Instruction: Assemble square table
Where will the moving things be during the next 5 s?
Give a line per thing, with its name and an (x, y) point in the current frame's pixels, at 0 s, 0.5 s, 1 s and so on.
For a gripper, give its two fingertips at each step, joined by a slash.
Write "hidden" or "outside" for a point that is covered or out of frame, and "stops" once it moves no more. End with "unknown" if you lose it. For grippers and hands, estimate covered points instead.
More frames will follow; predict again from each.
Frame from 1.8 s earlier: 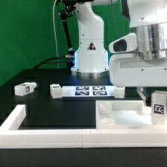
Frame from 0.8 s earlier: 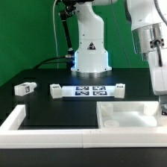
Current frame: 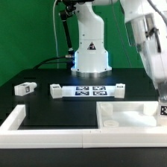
gripper: (161, 94)/(166, 98) (161, 88)/outside (159, 84)/outside (152, 79)/outside (133, 83)/(157, 79) (127, 84)/(156, 80) (119, 85)/(146, 82) (116, 85)/(143, 83) (106, 85)/(129, 85) (106, 85)/(127, 86) (106, 87)/(127, 87)

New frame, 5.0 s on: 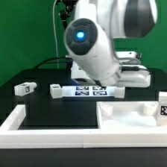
white table leg with tags: (120, 91) (120, 91) (120, 91) (120, 91) (120, 91) (119, 81) (118, 68) (113, 58) (106, 61) (96, 62) (95, 73)
gripper: (106, 87)/(127, 87) (108, 87)/(129, 87) (111, 92)/(132, 93) (115, 93)/(127, 93) (116, 93)/(126, 93) (113, 76)/(124, 76) (113, 69)/(124, 68) (104, 49)/(116, 47) (101, 51)/(114, 49) (90, 44)/(104, 43) (91, 55)/(105, 55)

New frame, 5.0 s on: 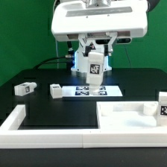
white table leg with tags: (95, 73) (131, 72) (101, 77) (103, 91) (106, 99) (109, 102) (112, 106) (113, 108) stops
gripper: (91, 55)/(105, 55) (124, 54)/(140, 52) (95, 59)/(111, 59) (95, 73)/(110, 72) (102, 86)/(116, 84) (107, 89)/(121, 87) (106, 93)/(120, 92) (105, 94)/(121, 93) (97, 95)/(129, 92) (99, 93)/(131, 89) (101, 95)/(133, 89)

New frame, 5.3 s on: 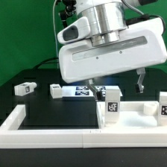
white table leg with tags: (166, 110) (166, 110) (166, 110) (166, 110) (166, 110) (166, 110) (166, 110) (166, 110) (165, 110) (163, 110) (163, 110)
white table leg with tags: (112, 108) (112, 108) (111, 108) (110, 108) (110, 108) (113, 108) (113, 108) (114, 108) (112, 108) (106, 108) (111, 109)
gripper: (103, 100)/(136, 94) (102, 101)/(134, 95) (95, 105)/(126, 102) (102, 104)/(115, 104) (105, 104)/(109, 106) (107, 103)/(108, 106) (102, 102)/(121, 105) (102, 105)/(133, 102) (107, 105)/(120, 104) (105, 104)/(112, 106) (113, 105)/(115, 108)

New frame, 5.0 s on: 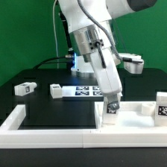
white table leg with tags: (163, 110) (163, 110) (163, 110) (164, 110) (166, 110) stops
gripper: (113, 105)/(115, 108) (103, 104)/(125, 106) (97, 106)/(127, 104) (99, 108)/(118, 107) (103, 108)/(115, 108) (110, 107)/(112, 110) (107, 106)/(118, 110) (105, 105)/(130, 106) (99, 107)/(129, 105) (106, 107)/(119, 106) (111, 105)/(116, 108)

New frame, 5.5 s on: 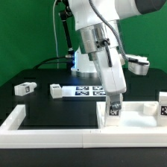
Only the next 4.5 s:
gripper: (115, 105)/(117, 109) (106, 105)/(127, 108) (96, 107)/(127, 106) (102, 107)/(121, 106) (104, 106)/(116, 107) (111, 104)/(114, 108) (112, 104)/(111, 110) (107, 103)/(123, 109) (100, 105)/(128, 107) (105, 105)/(121, 106)

